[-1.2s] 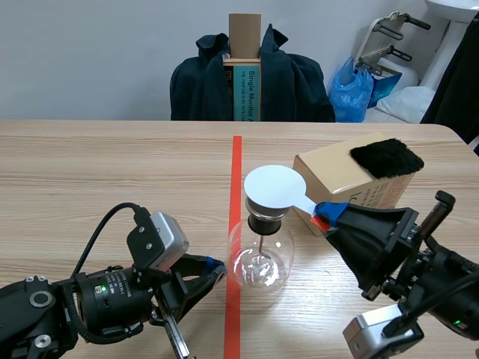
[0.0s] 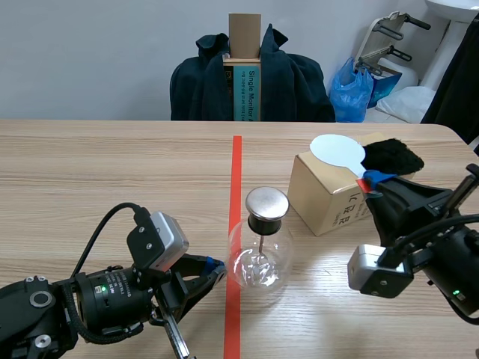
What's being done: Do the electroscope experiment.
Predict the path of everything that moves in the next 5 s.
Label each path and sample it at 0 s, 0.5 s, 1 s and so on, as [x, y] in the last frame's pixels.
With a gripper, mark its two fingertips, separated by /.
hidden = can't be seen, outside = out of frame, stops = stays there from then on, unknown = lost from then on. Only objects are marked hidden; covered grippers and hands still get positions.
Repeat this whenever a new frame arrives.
white plastic paddle with red-taped handle: [345, 159] [297, 185] [281, 201] [290, 191] [331, 170] [337, 163] [297, 187] [279, 202] [282, 199] [317, 171] [349, 163]
robot's right gripper: [367, 181]/[367, 180] [329, 206]/[330, 205] [316, 222]/[316, 221] [321, 215]/[322, 214] [359, 185]/[360, 184] [362, 184]/[362, 183] [325, 210]/[326, 209] [314, 224]/[315, 224] [313, 226]/[314, 225] [343, 193]/[344, 192] [380, 182]/[380, 181]

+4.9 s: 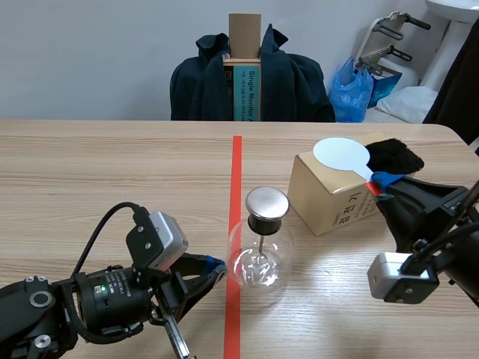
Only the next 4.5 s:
white plastic paddle with red-taped handle: [350, 162] [345, 168] [342, 173] [342, 178] stops
robot's left gripper: [220, 265]/[220, 265] [221, 264]/[221, 264] [196, 268]/[199, 273] [122, 232]/[168, 314] [110, 210]/[160, 282] stops
robot's right gripper: [374, 184]/[374, 183] [372, 184]/[373, 183] [362, 190]/[363, 189] [362, 202]/[372, 172] [375, 198]/[406, 150] [449, 237]/outside [405, 183]/[466, 132] [402, 168]/[443, 121] [402, 147]/[452, 109] [390, 156]/[446, 120]

